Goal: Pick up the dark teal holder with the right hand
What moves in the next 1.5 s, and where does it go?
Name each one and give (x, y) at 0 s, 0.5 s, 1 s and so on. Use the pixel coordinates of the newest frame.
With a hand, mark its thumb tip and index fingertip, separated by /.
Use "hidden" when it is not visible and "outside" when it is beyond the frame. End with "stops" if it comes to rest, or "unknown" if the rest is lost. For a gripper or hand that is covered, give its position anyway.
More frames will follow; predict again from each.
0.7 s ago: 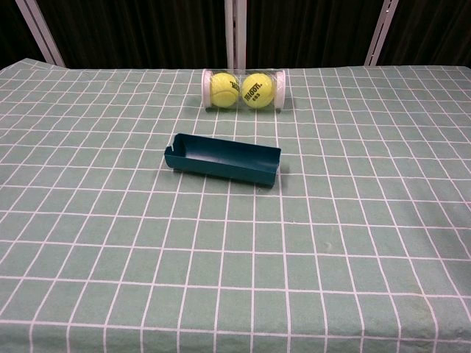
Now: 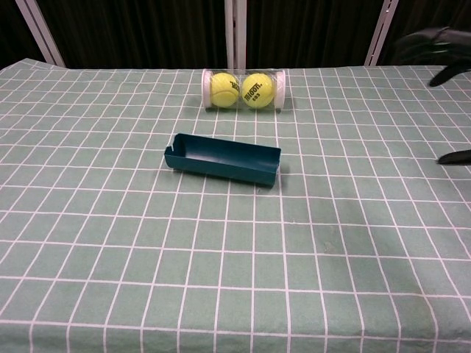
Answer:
dark teal holder: (222, 160) (222, 160) (217, 154) (155, 60)
right robot hand: (438, 161)/(394, 46) (242, 182)/(213, 103) (208, 172)/(197, 135) (152, 98)/(121, 20)

